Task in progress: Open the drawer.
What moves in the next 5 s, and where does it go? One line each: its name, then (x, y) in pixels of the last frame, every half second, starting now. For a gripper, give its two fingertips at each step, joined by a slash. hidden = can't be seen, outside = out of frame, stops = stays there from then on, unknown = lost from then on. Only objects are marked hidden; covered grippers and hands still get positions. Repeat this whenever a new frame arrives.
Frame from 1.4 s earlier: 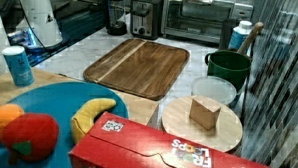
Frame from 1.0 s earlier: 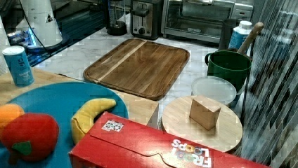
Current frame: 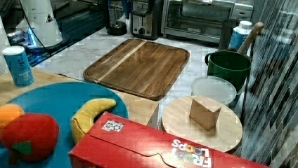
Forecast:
wooden drawer with black handle: (93, 101) (93, 101) (93, 101) (93, 101) (93, 101) (93, 101) (93, 101) (93, 101) (93, 101) (101, 93) (110, 84)
black robot gripper: (127, 19)/(149, 13) (114, 33)/(135, 27) (101, 48)/(122, 41) (99, 61)/(118, 51) (104, 71)/(121, 60) (96, 77)/(113, 69) (87, 84)/(106, 78) (84, 86)/(104, 81) (84, 86)/(107, 81) (98, 75)/(118, 71) (113, 65)/(129, 61)

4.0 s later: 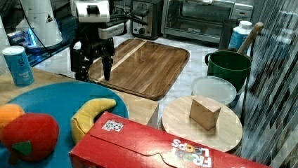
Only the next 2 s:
wooden drawer with black handle: (93, 101) (101, 93) (110, 84) (116, 78) (121, 73)
black robot gripper: (84, 86)/(107, 81) (98, 75)/(118, 71) (113, 65)/(129, 61) (121, 58)/(135, 54) (125, 54)/(138, 49)

